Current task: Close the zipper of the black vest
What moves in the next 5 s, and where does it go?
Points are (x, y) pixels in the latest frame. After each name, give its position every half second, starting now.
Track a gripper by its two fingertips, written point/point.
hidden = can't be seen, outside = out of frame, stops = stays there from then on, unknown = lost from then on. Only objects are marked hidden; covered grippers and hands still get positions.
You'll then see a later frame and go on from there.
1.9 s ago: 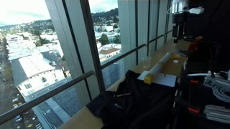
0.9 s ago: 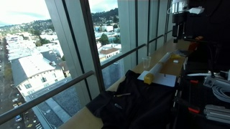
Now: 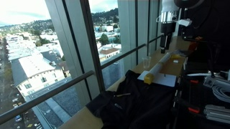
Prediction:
vest zipper pull: (147, 89) (147, 89) (147, 89) (147, 89) (147, 89) (147, 89) (147, 89) (147, 89) (146, 89) (144, 92) (140, 98)
gripper: (167, 50)/(163, 53) (159, 63)/(155, 67) (151, 74)/(148, 79) (147, 79)/(144, 85) (146, 82)/(144, 88) (147, 84)/(145, 91) (147, 87)/(146, 90) (146, 88)/(146, 88) (146, 89)/(145, 89) (144, 92)/(144, 93) (141, 98)/(141, 99)

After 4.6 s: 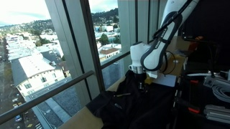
vest zipper pull: (144, 92) (139, 100) (135, 107) (132, 113) hidden hidden hidden hidden (126, 124) stops
gripper: (143, 93)/(143, 94) (140, 99)/(140, 100) (135, 106)/(135, 107) (130, 117)/(130, 118) outside outside outside outside (126, 126)/(126, 127) (130, 106)/(130, 114) (141, 76)/(141, 83)

